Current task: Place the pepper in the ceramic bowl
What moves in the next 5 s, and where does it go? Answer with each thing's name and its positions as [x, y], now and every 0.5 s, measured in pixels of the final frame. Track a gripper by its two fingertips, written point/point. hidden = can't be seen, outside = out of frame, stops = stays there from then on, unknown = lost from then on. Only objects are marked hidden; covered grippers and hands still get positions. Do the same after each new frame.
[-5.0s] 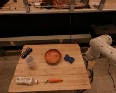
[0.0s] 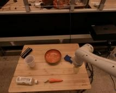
robot's right gripper: [74, 72]/[71, 59] [72, 73]/[69, 60] [70, 74]/[67, 61] [68, 75]/[65, 62] [66, 76]/[64, 63] [64, 77]/[62, 64] [63, 77]/[60, 65] [61, 78]/[58, 65] [60, 78]/[57, 66] [60, 79]/[56, 66] [59, 79]/[55, 66]

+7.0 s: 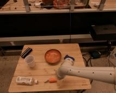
orange pepper with green stem: [54, 81] [54, 81] [54, 80] [54, 79] [54, 78] [53, 75] [53, 72] [53, 67] [53, 63] [52, 60] [52, 58]
robot's right gripper: [57, 84]/[54, 71] [57, 83]/[56, 75] [57, 80]/[57, 77] [57, 79]/[57, 77] [57, 77]/[56, 75] [57, 73]/[56, 71] [56, 70]/[56, 69] [56, 66]/[56, 65] [56, 62]/[56, 61] [55, 60]/[55, 58] [55, 59]/[55, 57]

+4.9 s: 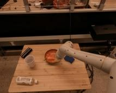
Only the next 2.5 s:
orange pepper with green stem: [52, 59] [52, 58] [51, 57] [51, 57] stops
robot's right gripper: [55, 59]/[55, 58] [55, 58]/[55, 57] [54, 58]/[54, 57] [54, 58]/[54, 56] stops

